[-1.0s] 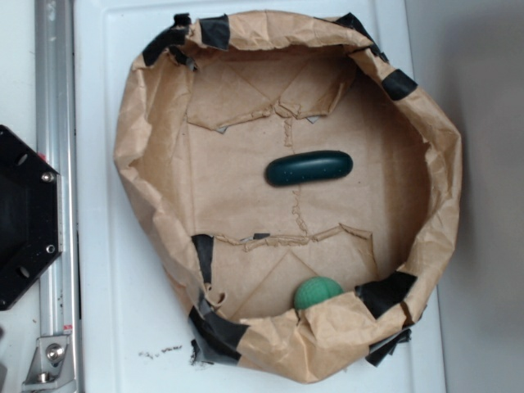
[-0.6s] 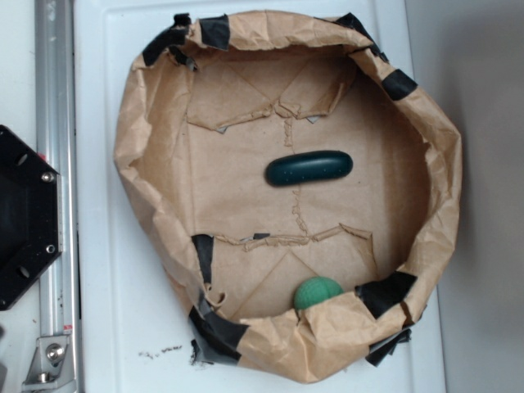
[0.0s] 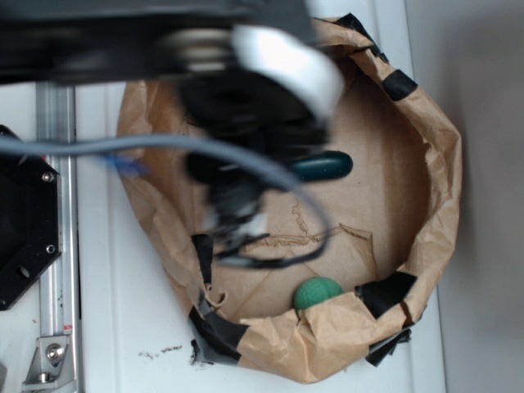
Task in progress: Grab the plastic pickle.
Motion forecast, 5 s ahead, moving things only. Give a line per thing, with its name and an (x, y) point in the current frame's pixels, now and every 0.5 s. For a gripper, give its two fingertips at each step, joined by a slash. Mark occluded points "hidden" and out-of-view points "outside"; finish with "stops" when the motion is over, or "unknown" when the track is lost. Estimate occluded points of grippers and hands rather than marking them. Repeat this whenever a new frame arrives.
dark green plastic pickle: (309, 168) (309, 168) hidden hidden hidden hidden (214, 152) (213, 158) (213, 165) stops
black robot gripper: (229, 160)/(244, 223) (287, 134)/(278, 187) (289, 142)/(282, 196) (290, 150)/(287, 205) (280, 144)/(281, 198) (266, 136)/(271, 188) (252, 127)/(262, 178) (235, 135)/(250, 176) (219, 142)/(238, 174) (221, 141)/(239, 176) (223, 141)/(240, 178)

